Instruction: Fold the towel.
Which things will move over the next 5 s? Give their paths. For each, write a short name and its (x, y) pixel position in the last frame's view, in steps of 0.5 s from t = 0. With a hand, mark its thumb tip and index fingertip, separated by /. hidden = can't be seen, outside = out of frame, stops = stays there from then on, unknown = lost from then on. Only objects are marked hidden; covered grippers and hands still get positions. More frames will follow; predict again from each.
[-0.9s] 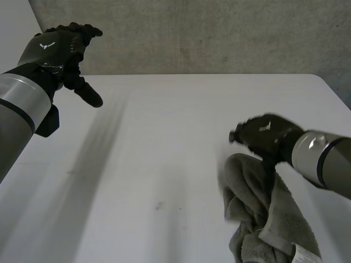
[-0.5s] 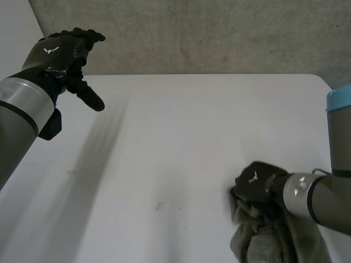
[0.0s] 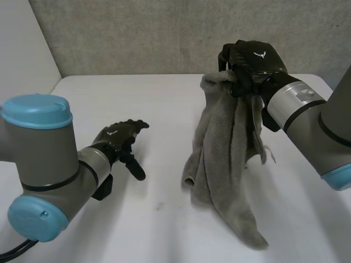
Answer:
gray towel: (226, 156) (233, 170) (230, 144) (227, 129) (223, 158) (219, 186) (218, 192) (218, 192) (218, 192) (221, 151) (167, 115)
left robot hand: (142, 178)/(148, 126) (190, 193)/(202, 145) (163, 139)/(175, 108) (146, 106)/(158, 86) (168, 158)/(182, 119) (191, 210)/(207, 151) (194, 196)/(210, 146) (192, 167)/(207, 132) (198, 164)/(211, 135) (178, 95)/(185, 76) (147, 65)/(155, 47)
right robot hand: (235, 92)/(222, 71) (260, 125)/(250, 105) (273, 103)/(261, 80) (280, 90)/(265, 64) (260, 116)/(243, 83) (239, 143)/(220, 101) (250, 163)/(236, 120) (269, 182)/(262, 138) (267, 185)/(264, 151) (267, 116)/(267, 94) (259, 71)/(250, 47)

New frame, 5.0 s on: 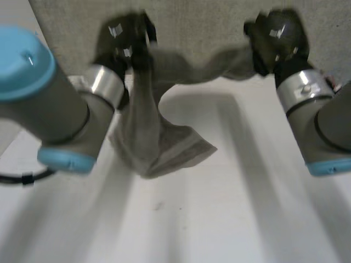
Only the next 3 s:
gray towel: (167, 115) (184, 148) (200, 151) (200, 151) (200, 151) (197, 104) (192, 73)
left robot hand: (147, 65)/(155, 47) (174, 210)/(189, 176) (140, 175)/(152, 125) (110, 169)/(118, 135) (114, 158)/(120, 143) (43, 54)/(56, 41) outside
right robot hand: (259, 71)/(250, 47) (263, 165)/(251, 147) (286, 162)/(281, 147) (285, 164)/(279, 150) (285, 161)/(280, 146) (350, 47)/(347, 30) outside

